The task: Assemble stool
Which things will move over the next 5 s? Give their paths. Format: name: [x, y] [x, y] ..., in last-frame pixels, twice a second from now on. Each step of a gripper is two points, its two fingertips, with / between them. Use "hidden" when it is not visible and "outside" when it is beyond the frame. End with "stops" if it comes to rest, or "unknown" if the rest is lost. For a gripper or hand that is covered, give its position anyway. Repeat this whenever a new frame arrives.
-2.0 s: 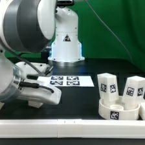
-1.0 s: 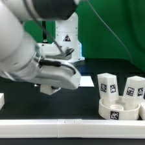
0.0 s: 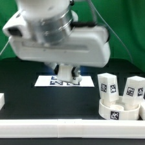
white stool leg: [69, 74] [74, 79] [83, 83] [99, 84] [101, 85] [114, 84] [120, 83] [122, 82] [123, 82] [122, 83] [119, 84]
gripper: [60, 74]/[73, 76] [64, 76]/[78, 76] [74, 78]/[89, 78] [84, 77]/[101, 78] [94, 76]/[110, 77] [112, 73]/[128, 74] [114, 73]/[129, 74] [116, 73]/[130, 73] [118, 73]/[131, 74] [117, 72]/[130, 73] [114, 74]/[127, 74]

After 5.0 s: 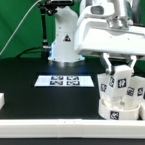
white stool leg: [119, 84] [121, 86] [121, 87] [120, 90] [119, 92] stops
gripper: [114, 74]/[127, 74] [116, 76]/[129, 76] [116, 77]/[128, 78] [115, 80]/[128, 80] [114, 82]/[127, 83] [113, 84]/[125, 84] [108, 81]/[130, 83] [105, 69]/[131, 71] [106, 69]/[132, 70] [106, 70]/[131, 69] [109, 71]/[133, 69]

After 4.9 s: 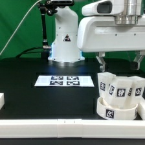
white stool leg: [118, 93] [118, 93] [118, 93] [118, 93] [118, 93] [118, 93] [118, 93] [118, 93] [117, 94] [116, 94] [115, 94]
gripper: [108, 70]/[133, 69] [109, 74]/[126, 71] [114, 74]/[121, 71] [118, 77]/[115, 73] [126, 82]/[113, 76] [124, 85]/[112, 78] [120, 83]/[114, 80] [116, 83]/[115, 80] [111, 82]/[116, 81] [109, 82]/[119, 81] [107, 81]/[121, 82]

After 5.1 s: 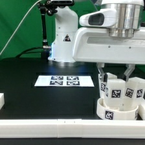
white stool leg: [114, 94] [114, 94] [113, 94] [113, 94] [112, 94] [109, 94] stops
gripper: [107, 81]/[121, 82] [109, 81]/[123, 82] [110, 81]/[123, 83] [114, 81]/[121, 84] [118, 81]/[119, 84] [118, 75]/[126, 80] [112, 75]/[132, 79] [109, 75]/[138, 75] [105, 78]/[134, 76] [105, 79]/[128, 76] [109, 80]/[122, 75]

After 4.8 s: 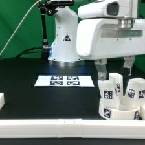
white stool leg: [109, 94] [109, 94] [109, 94] [109, 94] [107, 95] [105, 96] [106, 96] [108, 96] [110, 96] [113, 97] [117, 98]
round white stool seat with two legs: [121, 100] [121, 100] [121, 100] [121, 100] [120, 101] [118, 102] [118, 102] [119, 102] [120, 102] [122, 102] [123, 102]
gripper: [107, 79]/[124, 75] [108, 81]/[118, 76] [108, 83]/[117, 77] [107, 84]/[116, 79] [106, 87]/[114, 82] [106, 86]/[111, 83] [103, 86]/[114, 84] [103, 85]/[117, 85] [104, 84]/[119, 86] [106, 84]/[119, 86] [111, 84]/[119, 87]

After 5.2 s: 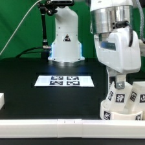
white stool leg: [118, 98] [121, 99] stops
round white stool seat with two legs: [124, 102] [122, 101] [120, 100] stops
gripper: [113, 84]/[119, 87] [119, 84]/[120, 88] [122, 83]/[120, 88] [127, 71]/[133, 79] [120, 74]/[138, 79] [117, 75]/[144, 77] [114, 77]/[144, 75] [113, 80]/[140, 76] [112, 84]/[131, 77] [111, 85]/[122, 78] [115, 85]/[121, 77]

